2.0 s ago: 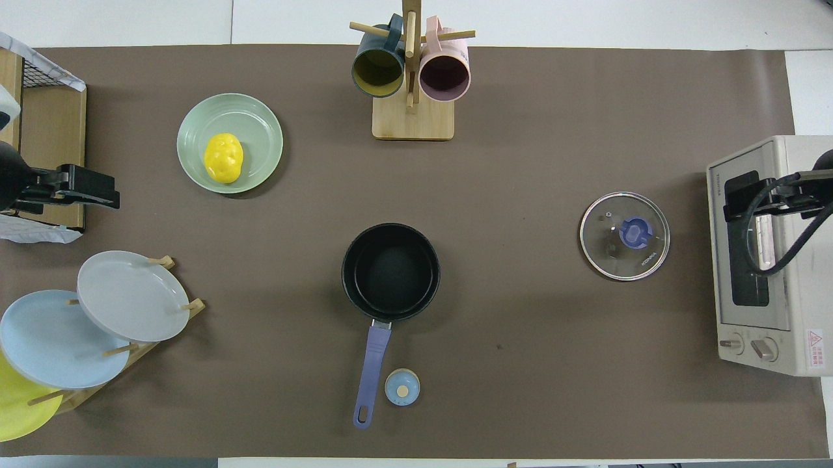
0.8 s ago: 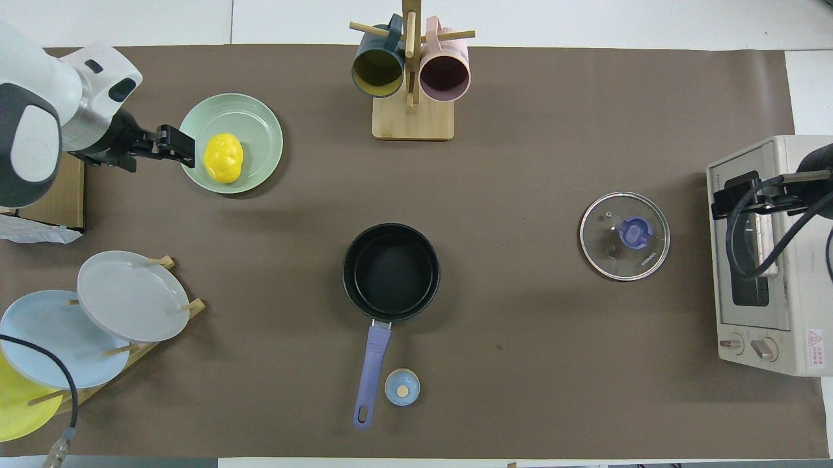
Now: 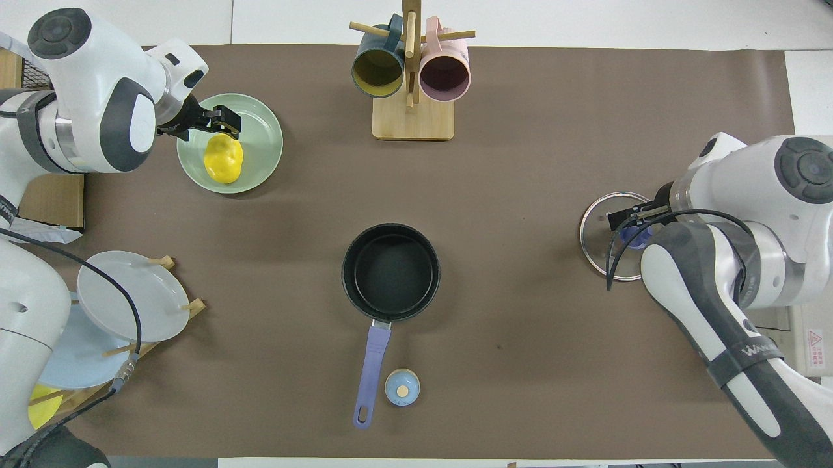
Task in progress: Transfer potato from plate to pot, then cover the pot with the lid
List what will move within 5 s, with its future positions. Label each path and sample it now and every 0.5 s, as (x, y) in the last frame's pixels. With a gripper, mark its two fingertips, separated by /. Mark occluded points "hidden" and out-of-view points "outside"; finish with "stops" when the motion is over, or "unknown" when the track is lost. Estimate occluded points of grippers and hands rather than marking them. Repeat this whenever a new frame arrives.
yellow potato: (224, 157) (224, 157) (223, 159) (221, 158) (249, 176) (355, 250) (378, 276) (390, 287) hidden (393, 290) (393, 290)
glass lid with blue knob: (625, 235) (625, 235) (625, 235) (625, 235) (627, 233) (632, 227) (646, 215) (634, 220) (631, 221) (631, 221) (520, 231)
robot's left gripper: (233, 132)/(187, 134) (248, 143)/(204, 144) (245, 149)/(201, 149) (237, 148)/(206, 148) (266, 163)/(226, 167) (378, 235)/(342, 239) (395, 269)/(362, 271) (406, 277)/(374, 278) (411, 280)/(378, 280) (388, 253)/(338, 256) (248, 211)/(183, 216)
robot's right gripper: (661, 210)/(613, 221) (648, 223)/(603, 235) (655, 227)/(611, 239) (652, 230)/(610, 242) (648, 232)/(618, 241) (653, 228)/(622, 238) (681, 205)/(644, 221) (661, 211)/(624, 227) (662, 211)/(625, 227) (661, 212)/(624, 227) (535, 225)/(497, 237)

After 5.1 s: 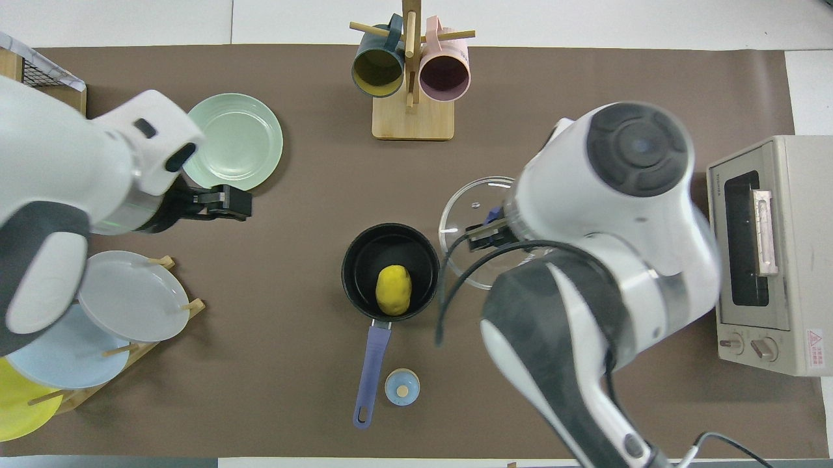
glass lid with blue knob: (496, 233) (428, 261) (389, 276) stops
robot's left gripper: (205, 209)/(137, 213) (105, 208)/(37, 209) (100, 199)/(28, 198) (109, 200)/(38, 199) (103, 195)/(31, 194) (100, 193)/(28, 193) (96, 193)/(24, 193) (97, 201)/(25, 202) stops
robot's right gripper: (497, 237)/(459, 249) (408, 276)/(371, 286) (408, 278)/(373, 289) (406, 275)/(372, 287) (402, 271)/(369, 283) (403, 268)/(369, 280) (409, 269)/(375, 281) (410, 272)/(376, 282) (410, 272)/(376, 282) (418, 272)/(369, 287) (464, 230)/(404, 240)

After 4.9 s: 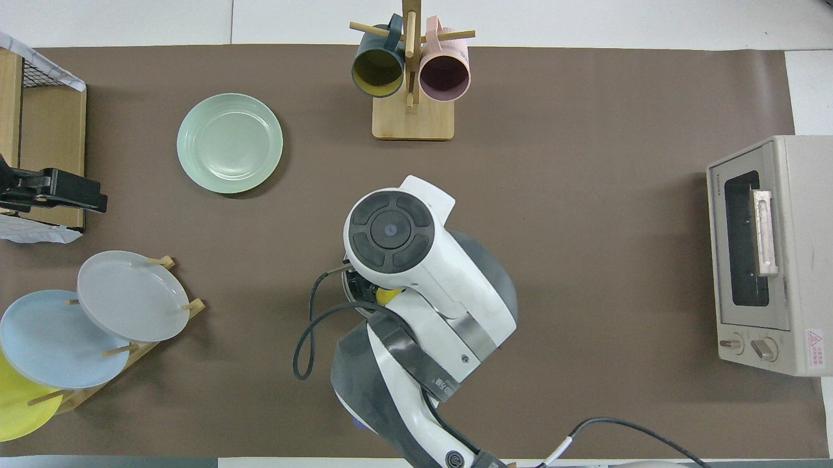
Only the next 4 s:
robot's right gripper: (433, 248)/(377, 261) (629, 198)/(559, 203) (722, 214)/(652, 209) (744, 207)/(672, 205) (765, 221)/(693, 223) (779, 221)/(707, 222) (779, 214)/(707, 214) stops

